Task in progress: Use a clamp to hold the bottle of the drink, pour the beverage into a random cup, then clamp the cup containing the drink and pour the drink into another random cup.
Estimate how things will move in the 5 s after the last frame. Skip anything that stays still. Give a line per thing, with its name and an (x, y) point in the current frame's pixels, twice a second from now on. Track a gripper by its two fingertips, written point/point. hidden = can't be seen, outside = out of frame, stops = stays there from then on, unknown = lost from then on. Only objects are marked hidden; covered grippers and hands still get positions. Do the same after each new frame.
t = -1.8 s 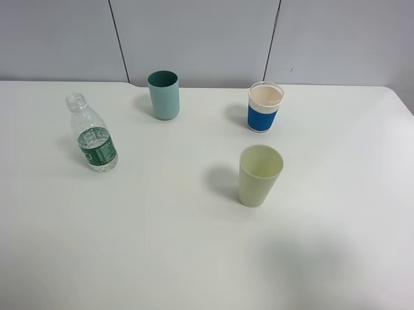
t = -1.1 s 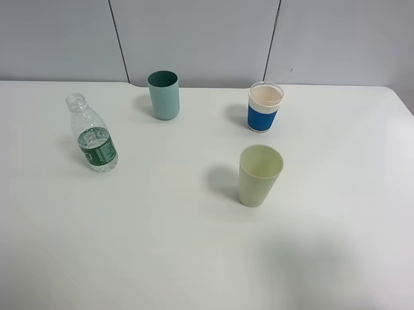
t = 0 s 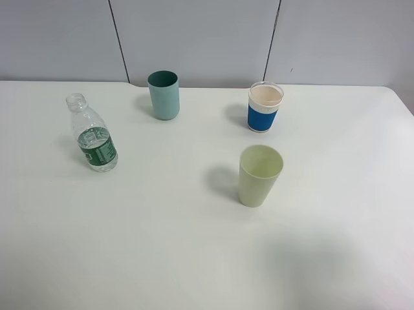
left gripper: outside outside outside outside outside outside outside (80, 184)/(20, 164) (105, 172)/(48, 153) (114, 157)/(59, 139) (122, 152)/(70, 135)

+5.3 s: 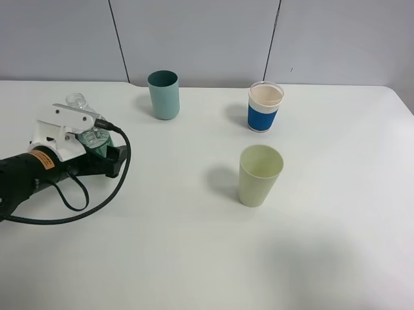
clear plastic bottle with green label: (93, 136) (103, 137) (95, 131) (74, 116) (74, 106) (105, 100) (135, 110) (166, 119) (191, 127) (201, 130) (206, 126)
left gripper: (126, 149)/(76, 132) (123, 142)/(92, 134) (115, 136)/(84, 128) (97, 121)/(63, 115) (95, 116)/(61, 107) (120, 115)/(88, 99) (142, 125)/(118, 102) (165, 134)/(147, 105) (183, 142)/(173, 108) (190, 145)/(185, 111) (195, 140)/(194, 107)

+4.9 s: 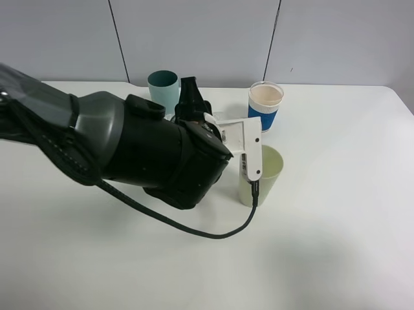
clear plastic bottle with green label: (206, 127) (208, 123) (209, 118) (209, 113) (207, 108) (206, 105) (208, 101) (209, 96) (215, 89) (221, 82) (228, 74)
left gripper: (195, 141)/(193, 108) (195, 137)/(197, 102) (193, 131)/(200, 98) (192, 125)/(203, 93) (190, 119)/(203, 89) (188, 115)/(204, 86) (189, 110)/(207, 82) (191, 104)/(212, 77) (195, 95)/(219, 71) (201, 86)/(226, 65) (209, 76)/(236, 57)

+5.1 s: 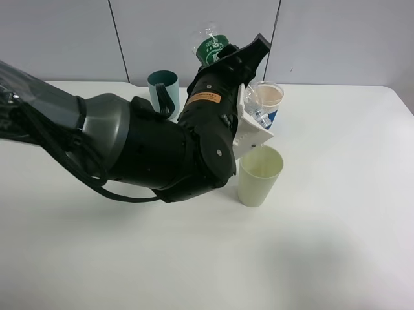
clear plastic bottle with green label: (230, 73) (236, 69) (221, 81) (164, 89) (109, 93) (78, 94) (79, 105) (84, 116) (92, 125) (94, 127) (95, 127)
left gripper: (210, 75)/(237, 56) (216, 69)/(246, 51) (202, 88)/(220, 59) (158, 104)/(150, 71) (120, 108)/(91, 84) (100, 98)/(64, 90) (101, 109)/(67, 101) (105, 120)/(73, 112) (113, 129)/(83, 121) (123, 137)/(75, 123) (106, 126)/(48, 113)

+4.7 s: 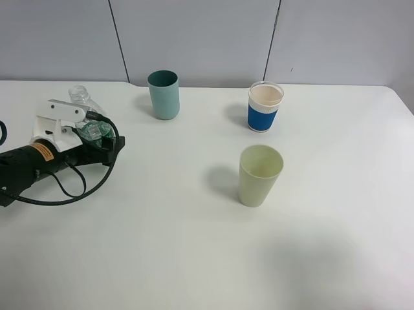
left gripper: (124, 138)/(69, 121) (92, 116)/(32, 106) (54, 87)/(2, 81) (6, 47)/(0, 39) outside outside outside outside outside outside outside

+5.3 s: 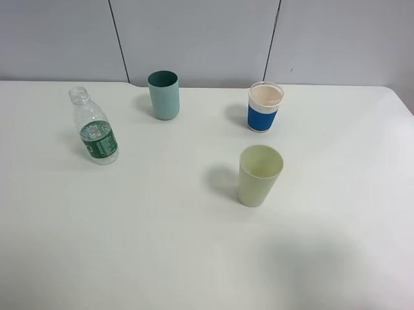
right gripper: outside outside outside outside (340, 95)/(391, 72) (265, 115)/(318, 83) (264, 138)/(317, 106) (263, 171)/(312, 138) (262, 204)/(306, 169) (262, 219)/(305, 188) (253, 222)/(292, 190)

